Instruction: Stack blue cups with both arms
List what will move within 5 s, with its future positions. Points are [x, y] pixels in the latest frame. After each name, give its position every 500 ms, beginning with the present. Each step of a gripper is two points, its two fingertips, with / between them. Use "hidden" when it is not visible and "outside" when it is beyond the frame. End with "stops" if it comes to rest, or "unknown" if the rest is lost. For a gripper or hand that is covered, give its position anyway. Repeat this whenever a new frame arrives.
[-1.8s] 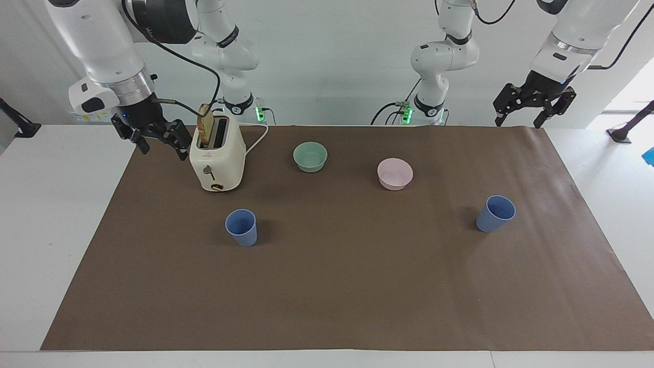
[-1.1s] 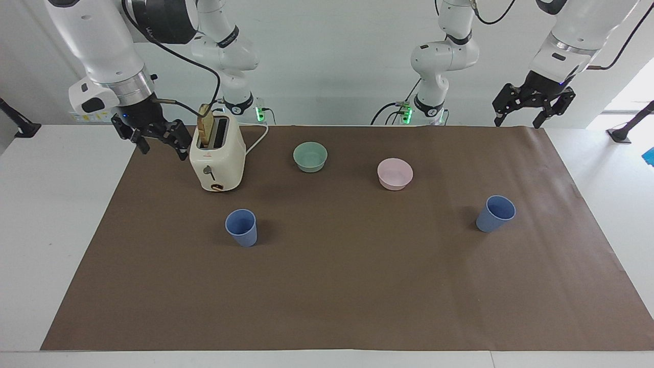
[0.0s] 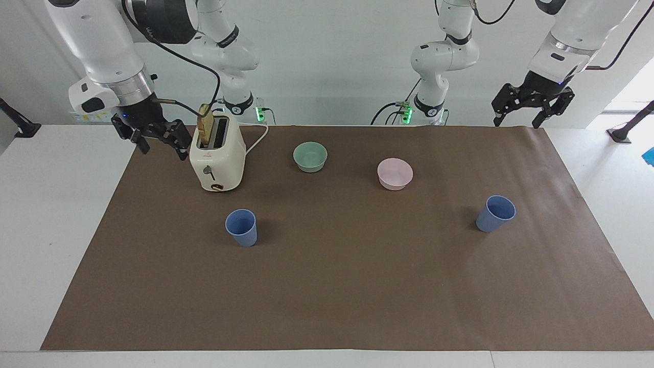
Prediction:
blue cup: [496, 214] [496, 214] [496, 214] [496, 214] [496, 214] [496, 214] [496, 214] [496, 214] [497, 212] [486, 208] [438, 203]
robot's left gripper: [499, 124]/[535, 125] [499, 124]/[535, 125] [500, 124]/[536, 125] [501, 126]/[537, 126] [525, 144]/[559, 143] [529, 187]/[559, 184] [510, 204]/[536, 200] [502, 205]/[523, 201] [508, 205]/[510, 205] [512, 199]/[513, 199] [447, 193]/[449, 192]

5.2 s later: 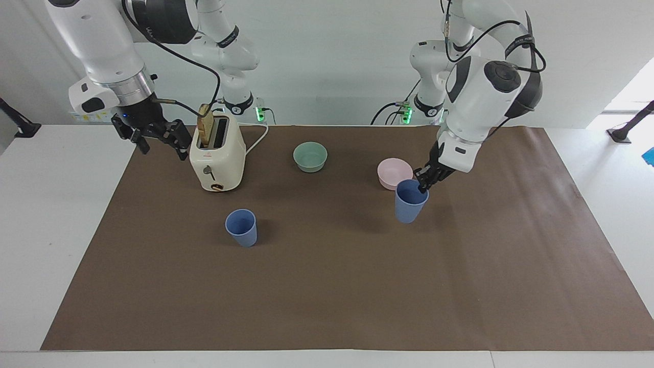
blue cup: [411, 201] [367, 207] [361, 210] stops
robot's left gripper: [423, 192]/[424, 191] [378, 199]/[380, 198] [372, 203]/[373, 202] [372, 204]/[373, 204] [370, 206]/[378, 204] [390, 207]/[417, 200] [445, 187]/[476, 183] [473, 161]/[507, 159] [494, 143]/[530, 142] stops
robot's right gripper: [148, 151]/[183, 157] [148, 151]/[183, 157] [148, 151]/[183, 157] [148, 151]/[183, 157] [148, 151]/[183, 157] [149, 155]/[184, 161] [177, 203]/[210, 204] [203, 213]/[234, 212] [208, 223]/[237, 222] [216, 231]/[238, 230] [229, 232]/[230, 232]

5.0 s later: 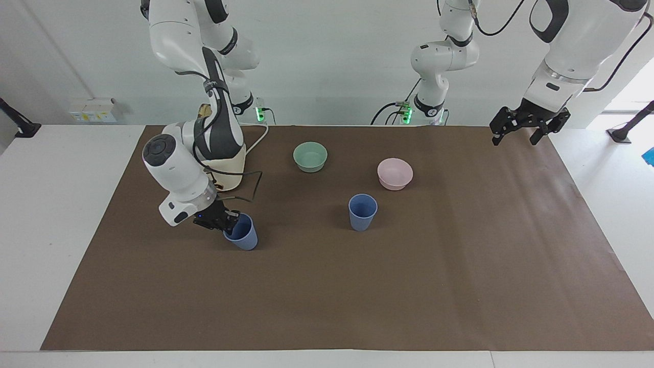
blue cup: [241, 231] [265, 213] [331, 188] [360, 177] [364, 182] [363, 192] [361, 197] [359, 205] stops
robot's right gripper: [228, 232]/[230, 232] [250, 213]/[252, 213] [316, 187]/[317, 187] [347, 175]/[348, 175] [348, 181]/[350, 181] [348, 192]/[349, 192] [346, 197]/[348, 197] [342, 204]/[344, 204] [341, 208]/[349, 208] [330, 207]/[359, 206] [320, 195]/[351, 195]

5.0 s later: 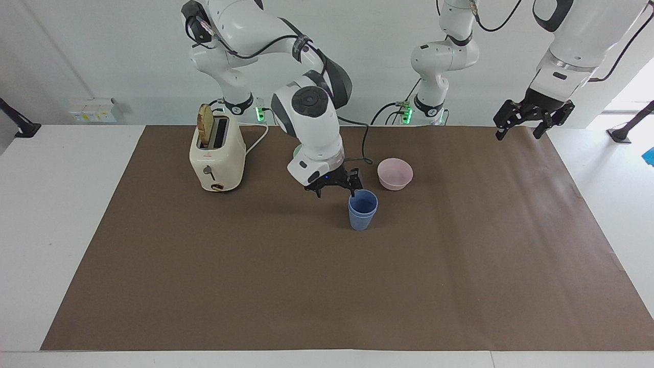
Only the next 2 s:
robot's right gripper: [321, 196]/[351, 195] [248, 180]/[281, 181] [174, 166]/[210, 167] [156, 156]/[194, 157] [151, 146]/[189, 148]

